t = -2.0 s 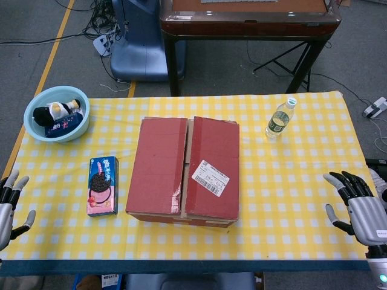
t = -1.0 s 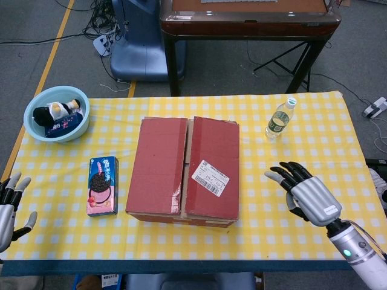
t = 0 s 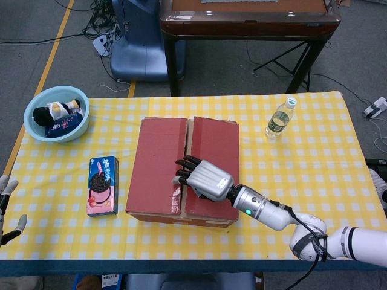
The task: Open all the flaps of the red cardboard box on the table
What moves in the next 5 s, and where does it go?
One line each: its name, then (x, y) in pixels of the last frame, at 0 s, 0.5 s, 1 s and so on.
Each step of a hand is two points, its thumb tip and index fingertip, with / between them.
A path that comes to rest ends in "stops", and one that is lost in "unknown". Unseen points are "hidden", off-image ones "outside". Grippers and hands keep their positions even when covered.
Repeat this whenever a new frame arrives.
left robot hand: (24, 215)/(16, 181) (24, 215)/(17, 181) (26, 214)/(19, 180) (27, 213)/(20, 179) (27, 212)/(21, 178) (37, 204)/(34, 170) (84, 189)/(96, 161) (140, 190)/(158, 176) (173, 192)/(186, 184) (177, 191)/(184, 185) (176, 187)/(181, 181)
right robot hand: (195, 190)/(173, 182) (199, 184)/(182, 178) (211, 173)/(194, 166) (230, 161)/(213, 152) (266, 155)/(247, 145) (308, 159)/(288, 149) (310, 173)/(297, 160) (315, 173)/(303, 160) (319, 172)/(306, 160) (321, 172)/(309, 160) (322, 171)/(310, 160)

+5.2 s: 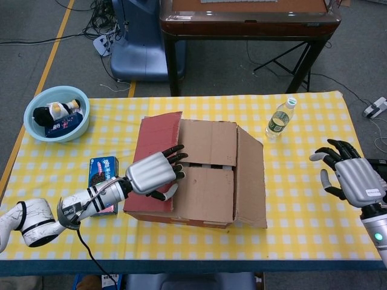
left robot hand: (177, 185)/(181, 178) (159, 170)/(163, 162) (137, 158)/(140, 150) (120, 151)/(122, 143) (102, 147)/(102, 139) (74, 155)/(75, 142) (52, 175)/(51, 161) (50, 181)/(50, 166) (49, 183)/(49, 169) (48, 186)/(48, 171) (47, 188)/(47, 173)
right robot hand: (323, 170)/(310, 159) (319, 168)/(306, 157) (316, 167)/(302, 155) (314, 167)/(300, 155) (313, 168)/(299, 156) (299, 171)/(285, 152) (264, 173)/(248, 145) (235, 169)/(219, 139) (225, 164)/(207, 130) (225, 144)/(208, 104) (229, 110)/(222, 72)

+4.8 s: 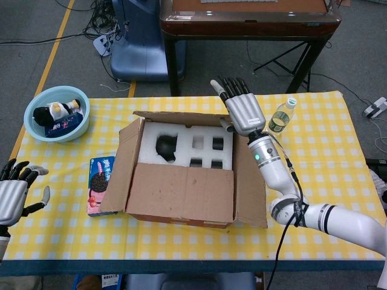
left robot hand: (47, 187)/(47, 172) (46, 189)/(46, 174) (45, 190)/(46, 175) (47, 190)/(47, 175) (46, 191)/(46, 177) (47, 193)/(47, 179) (46, 192)/(47, 179) (50, 192)/(51, 178) stops
right robot hand: (221, 120)/(212, 82) (234, 105)/(228, 68) (235, 118)/(229, 89) (236, 153)/(228, 139) (235, 170)/(225, 162) (232, 175)/(222, 167) (237, 176)/(225, 169) (246, 173)/(226, 167) (251, 176)/(221, 174) (247, 199)/(212, 196) (250, 213)/(214, 214)

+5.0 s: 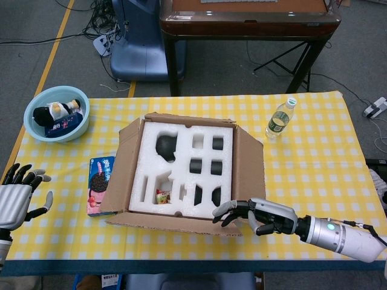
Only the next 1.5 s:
left robot hand: (50, 192)/(50, 179) (48, 192)/(48, 179) (41, 192)/(40, 178) (31, 195)/(28, 178)
right robot hand: (250, 213)/(214, 214) (253, 208)/(219, 207) (275, 190)/(247, 181) (313, 184)/(294, 164)

